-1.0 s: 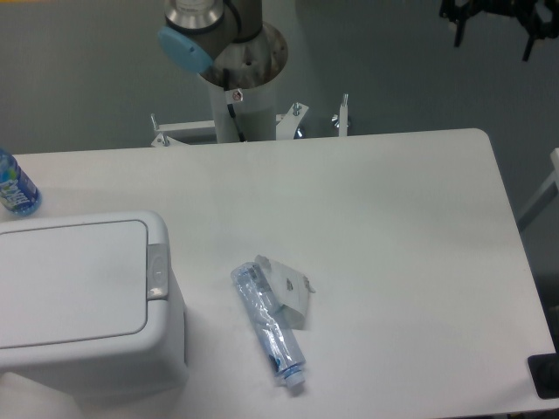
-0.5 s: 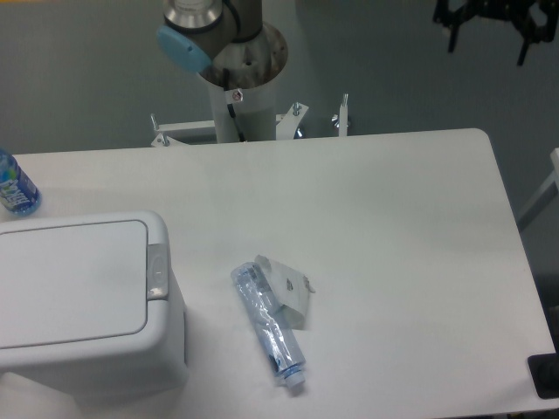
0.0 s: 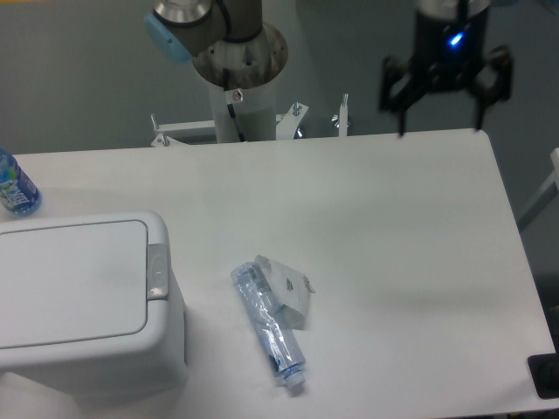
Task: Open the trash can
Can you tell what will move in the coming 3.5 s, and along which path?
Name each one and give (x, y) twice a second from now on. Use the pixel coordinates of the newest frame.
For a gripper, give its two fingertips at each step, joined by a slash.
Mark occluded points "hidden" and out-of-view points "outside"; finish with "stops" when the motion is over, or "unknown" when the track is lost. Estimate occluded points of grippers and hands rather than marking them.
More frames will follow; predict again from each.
white trash can lid: (70, 282) (70, 282) (70, 282) (70, 282) (70, 282) (70, 282) (11, 278) (3, 278)
gripper: (482, 123)/(412, 130) (359, 212)/(290, 213) (285, 262)/(214, 256) (254, 277)/(185, 268) (238, 278)/(170, 268) (237, 282)/(169, 272) (233, 285)/(165, 274) (233, 284)/(164, 273)

